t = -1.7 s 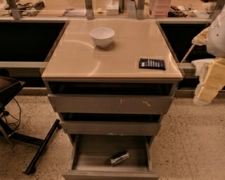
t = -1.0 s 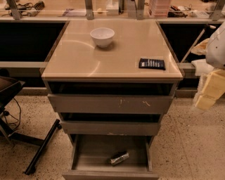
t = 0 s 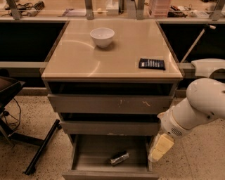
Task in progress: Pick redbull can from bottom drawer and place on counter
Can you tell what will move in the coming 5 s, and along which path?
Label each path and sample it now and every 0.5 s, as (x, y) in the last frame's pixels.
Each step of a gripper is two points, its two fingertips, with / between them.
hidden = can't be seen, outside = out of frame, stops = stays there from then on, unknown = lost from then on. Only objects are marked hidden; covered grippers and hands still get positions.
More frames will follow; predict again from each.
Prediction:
robot gripper: (152, 159)/(159, 116) (144, 165)/(150, 122) (136, 170)/(142, 129) (123, 175)/(130, 138) (111, 179)/(119, 147) (110, 179)/(121, 148) (110, 179)/(124, 149) (110, 179)/(125, 148) (110, 177)/(126, 146) (108, 166)/(121, 134) (104, 162)/(115, 128)

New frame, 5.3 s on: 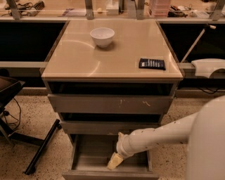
robot gripper: (109, 167)/(120, 134) (110, 177)/(125, 146) (104, 174)/(118, 146) (106, 172)/(121, 144) (105, 171)/(118, 143) (104, 169)/(116, 142) (106, 167)/(119, 141) (110, 163)/(126, 139) (112, 162)/(129, 138) (115, 157)/(131, 140) (116, 154)/(132, 140)

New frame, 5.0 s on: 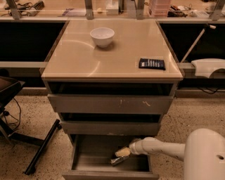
robot gripper: (116, 154)/(132, 140) (116, 161)/(131, 145) (116, 165)/(130, 148) (116, 167)/(128, 148) (116, 169)/(126, 149) (115, 168)/(126, 149) (115, 167)/(126, 148) (115, 168)/(126, 149) (114, 169)/(124, 149) (112, 169)/(121, 149) (112, 167)/(119, 152)

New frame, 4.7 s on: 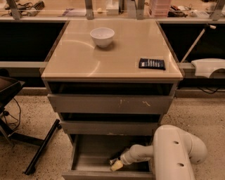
silver Red Bull can: (119, 159) (117, 159) (114, 158) (113, 155) (115, 148) (117, 141) (123, 140) (130, 138) (135, 131) (141, 133) (154, 133)
robot gripper: (111, 169)/(121, 149) (113, 165)/(118, 153) (114, 162)/(118, 153) (116, 159)/(119, 150) (118, 152)/(121, 144) (120, 146)/(123, 138) (125, 143)/(129, 136) (130, 140)/(136, 134) (130, 133)/(141, 128) (135, 135)/(147, 130) (148, 137)/(161, 131)

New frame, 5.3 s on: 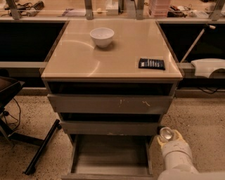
silver Red Bull can: (165, 134) (167, 130) (157, 115) (162, 83) (159, 39) (138, 40) (118, 41) (120, 50) (128, 52) (127, 48) (126, 46)
robot gripper: (159, 138)/(174, 131) (160, 135)/(176, 128) (150, 120)/(166, 111) (154, 88)/(172, 79) (147, 47)/(172, 34) (129, 45)/(149, 33) (111, 43)/(127, 32) (115, 53)/(128, 45) (124, 56)/(135, 49) (125, 54)/(135, 44) (126, 54)/(137, 42)

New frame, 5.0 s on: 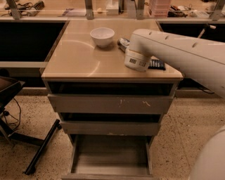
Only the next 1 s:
robot gripper: (126, 54)/(137, 42) (127, 57)/(141, 39) (127, 58)/(142, 39)

